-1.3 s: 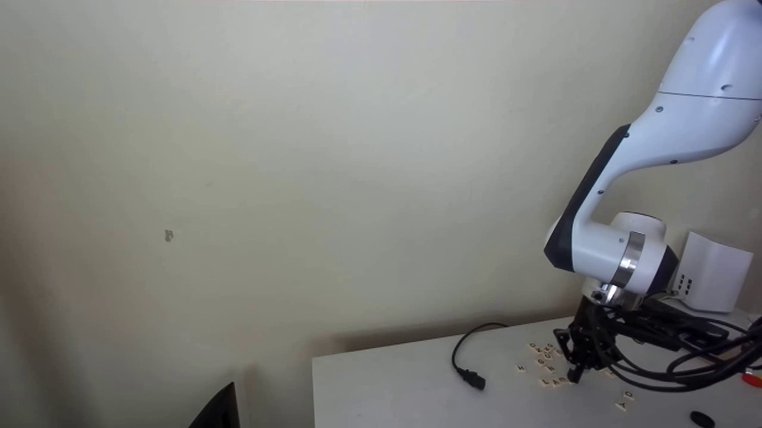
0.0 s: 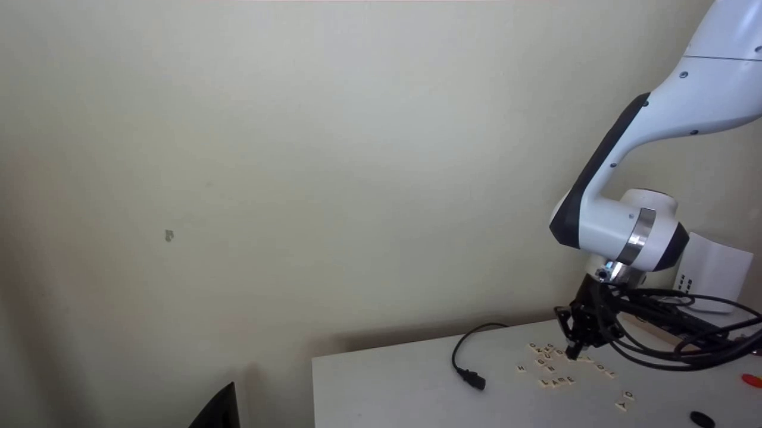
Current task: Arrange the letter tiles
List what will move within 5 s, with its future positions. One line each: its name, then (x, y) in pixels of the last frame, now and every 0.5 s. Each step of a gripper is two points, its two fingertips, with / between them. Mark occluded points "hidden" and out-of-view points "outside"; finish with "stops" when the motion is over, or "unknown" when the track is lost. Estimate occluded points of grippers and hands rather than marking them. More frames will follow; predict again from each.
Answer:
gripper: (571, 357)/(571, 357) (567, 353)/(567, 352) (563, 354)/(562, 354) (556, 361)/(556, 361) (552, 369)/(552, 368) (542, 362)/(542, 362) (534, 358)/(533, 358) (532, 352)/(531, 352) (527, 358)/(526, 358) (525, 366)/(524, 366) (526, 368)/(526, 368)

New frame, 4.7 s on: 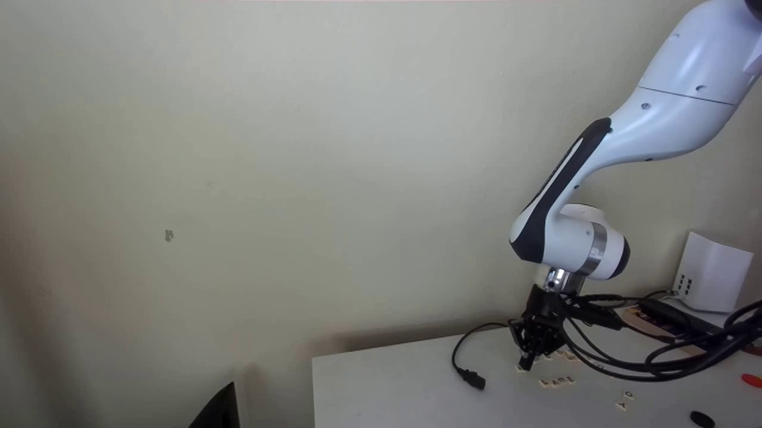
gripper: (525, 368)/(525, 368) (527, 368)/(526, 368) (525, 370)/(525, 370) (524, 366)/(524, 366) (530, 364)/(529, 364) (530, 354)/(530, 354) (526, 352)/(526, 352) (537, 358)/(536, 358) (549, 358)/(548, 358) (569, 357)/(548, 351) (591, 352)/(553, 345)

